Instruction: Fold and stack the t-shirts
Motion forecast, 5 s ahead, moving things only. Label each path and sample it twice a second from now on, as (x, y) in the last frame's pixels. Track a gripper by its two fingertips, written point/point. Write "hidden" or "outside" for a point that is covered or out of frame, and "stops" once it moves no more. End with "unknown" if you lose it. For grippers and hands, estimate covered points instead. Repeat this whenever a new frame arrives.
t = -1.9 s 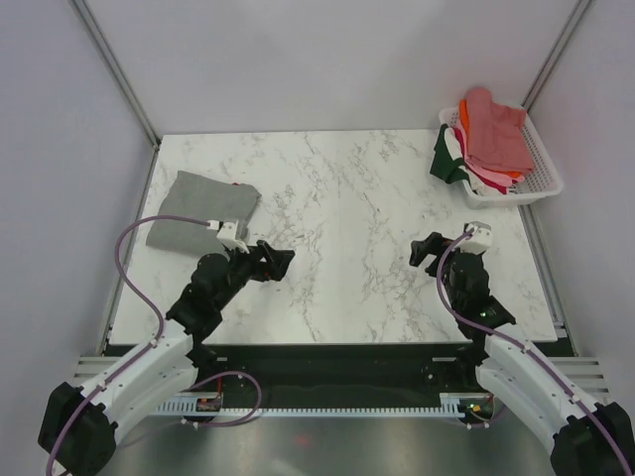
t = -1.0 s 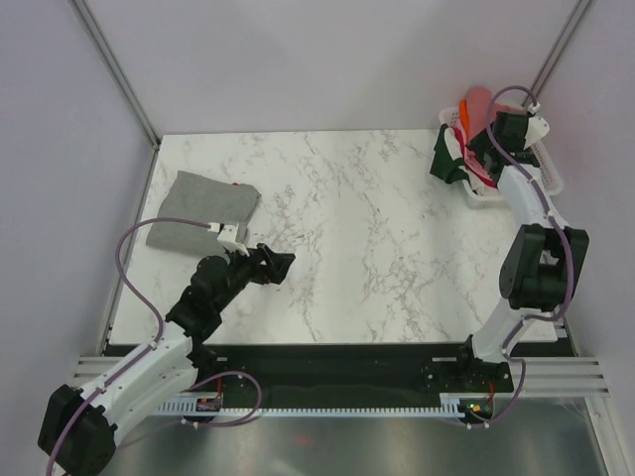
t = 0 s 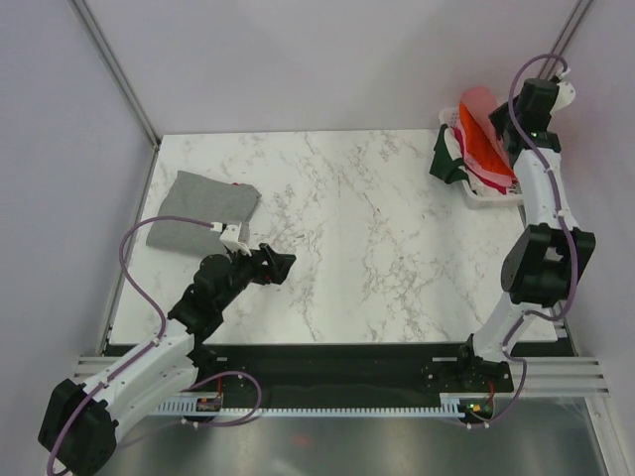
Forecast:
salmon pink t-shirt: (499, 126) (444, 138) (397, 173) (350, 208) (349, 209) (349, 209) (349, 209) (349, 209) (349, 209) (344, 205) (327, 191)
robot's left gripper: (270, 251)/(294, 255) (270, 252)/(294, 255) (270, 251)/(294, 255) (268, 252)/(292, 255) (256, 252)/(281, 251) (277, 244)/(302, 242) (297, 234)/(322, 230) (302, 239)/(326, 235) (316, 243)/(331, 240) (328, 227)/(328, 227) (336, 82)/(336, 82)
robot's right gripper: (496, 113)/(496, 113) (448, 47)/(448, 47) (400, 206)/(422, 215) (349, 229)/(369, 226) (309, 227)/(330, 222) (372, 212)/(401, 216) (390, 225)/(420, 233) (392, 222)/(421, 231) (392, 224)/(421, 232) (386, 224)/(414, 230) (373, 226)/(400, 229)

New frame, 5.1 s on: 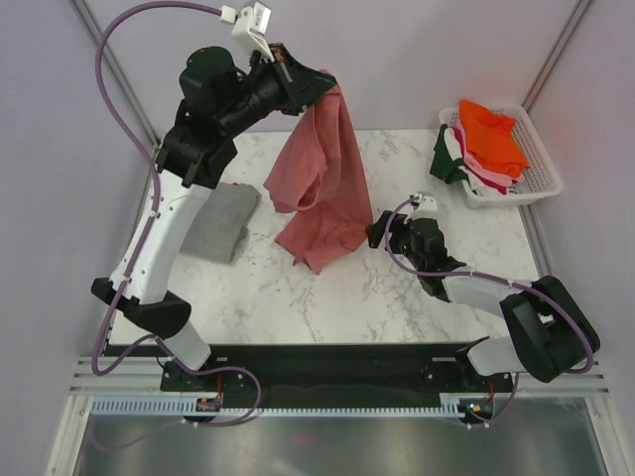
salmon pink t-shirt: (322, 187) (324, 194) (306, 178) (292, 180) (288, 241) (319, 222) (327, 246) (336, 261) stops
robot's left gripper: (334, 79)/(334, 79) (329, 92)/(329, 92) (286, 53)/(286, 53) (231, 89)/(231, 89) (200, 148)/(200, 148) (234, 160)/(234, 160) (240, 189)/(240, 189) (251, 205)/(274, 189) (243, 246)/(264, 233) (249, 299)/(264, 290) (245, 308)/(260, 300)
robot's right gripper: (368, 229)/(394, 230) (353, 232)/(376, 230) (350, 236)/(354, 235) (377, 211)/(377, 211) (434, 186)/(434, 186) (408, 219)/(408, 219) (434, 224)/(434, 224) (397, 215)/(427, 216) (403, 249)/(427, 251) (398, 243)/(422, 246) (395, 242)/(419, 245)

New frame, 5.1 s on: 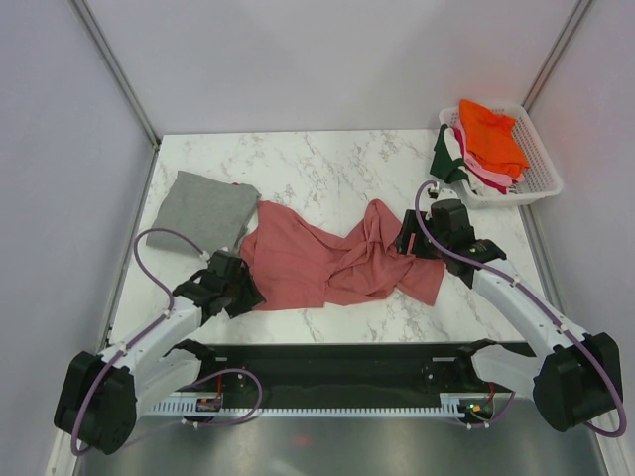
robot's left gripper: (250, 307)/(264, 300) (264, 300)/(264, 300) (263, 256)/(263, 256) (253, 247)/(253, 247) (224, 212)/(224, 212) (222, 211)/(222, 211) (221, 211)/(221, 211) (229, 209)/(229, 209) stops
robot's right gripper: (395, 242)/(419, 245) (395, 241)/(419, 244) (399, 244)/(423, 247) (395, 243)/(418, 248) (384, 227)/(404, 233) (411, 211)/(411, 211) (441, 192)/(441, 192) (426, 192)/(441, 200) (431, 216)/(447, 224) (431, 224)/(443, 230) (434, 233)/(439, 236)

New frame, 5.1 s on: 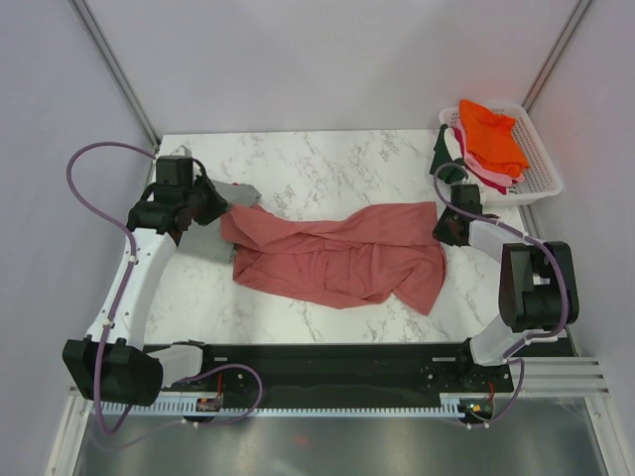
salmon pink t-shirt: (341, 254) (342, 254) (342, 255) (341, 255) (341, 255) (342, 255) (344, 251) (315, 225) (327, 233) (347, 220) (337, 133)
robot's left gripper: (230, 206)/(230, 206) (228, 205)/(228, 205) (228, 207)/(228, 207) (228, 207)/(228, 207) (228, 206)/(228, 206) (228, 206)/(228, 206) (230, 199)/(230, 199) (177, 127)/(177, 127) (69, 152)/(69, 152) (204, 69)/(204, 69) outside
robot's right gripper: (436, 236)/(438, 237) (445, 220)/(445, 220) (434, 233)/(434, 233) (423, 247)/(435, 253) (420, 248)/(437, 258) (428, 249)/(428, 249) (438, 206)/(438, 206) (479, 137)/(479, 137) (629, 176)/(629, 176) (484, 80)/(484, 80) (512, 8)/(512, 8)

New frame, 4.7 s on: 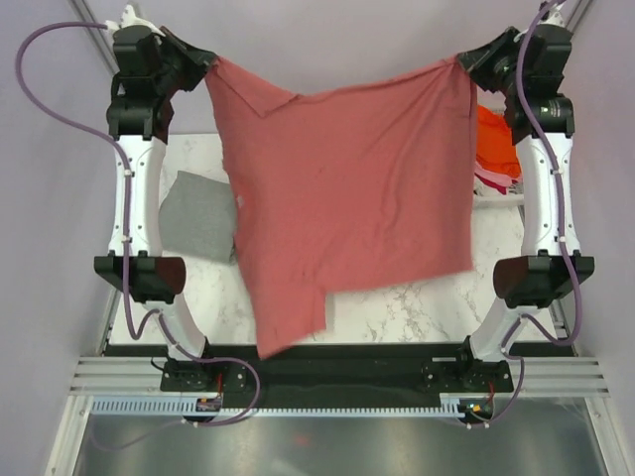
salmon pink t-shirt: (342, 191) (332, 80) (335, 145) (339, 179) (344, 200) (349, 222) (353, 222) (357, 220) (359, 218) stops
robot's left gripper: (212, 53)/(212, 53) (208, 10)/(208, 10) (233, 139)/(233, 139) (234, 206)/(234, 206) (234, 240)/(234, 240) (231, 259)/(231, 259) (236, 232)/(236, 232) (249, 197)/(249, 197) (271, 170)/(271, 170) (285, 163)/(296, 158) (274, 183)/(300, 173)
robot's right gripper: (464, 55)/(464, 55) (478, 46)/(478, 46) (442, 160)/(442, 160) (450, 209)/(450, 209) (465, 253)/(465, 253) (469, 259)/(469, 259) (458, 253)/(458, 253) (465, 235)/(465, 235) (462, 235)/(462, 235) (460, 221)/(471, 234) (463, 235)/(473, 250)

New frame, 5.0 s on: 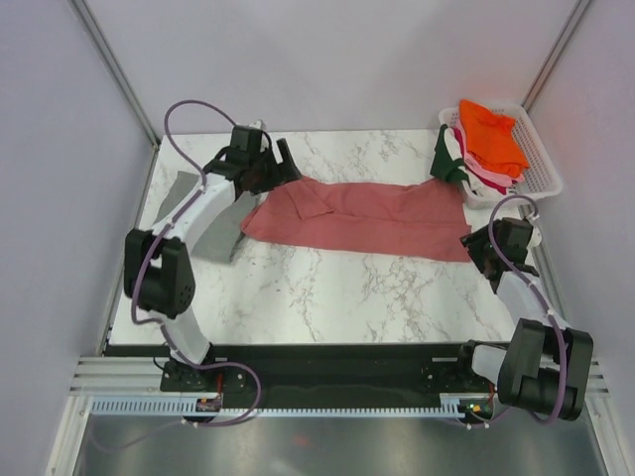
salmon pink t-shirt: (361, 217) (362, 217) (365, 219) (372, 222) (372, 222) (370, 221) (364, 218) (365, 208) (366, 202) (360, 212) (345, 127)
robot's left gripper: (273, 186)/(299, 176) (254, 221)/(278, 207) (259, 256)/(278, 243) (262, 250)/(274, 241) (261, 246)/(272, 237) (267, 236)/(267, 236) (257, 224)/(257, 224) (237, 172)/(237, 172) (205, 168)/(205, 168) (230, 119)/(230, 119) (219, 45)/(219, 45)
robot's right gripper: (462, 238)/(471, 252) (458, 247)/(463, 259) (472, 256)/(472, 256) (478, 261)/(478, 261) (477, 261)/(477, 261) (474, 259)/(474, 259) (473, 237)/(473, 237) (498, 182)/(498, 182) (545, 165)/(545, 165) (505, 136)/(505, 136) (506, 61)/(506, 61)

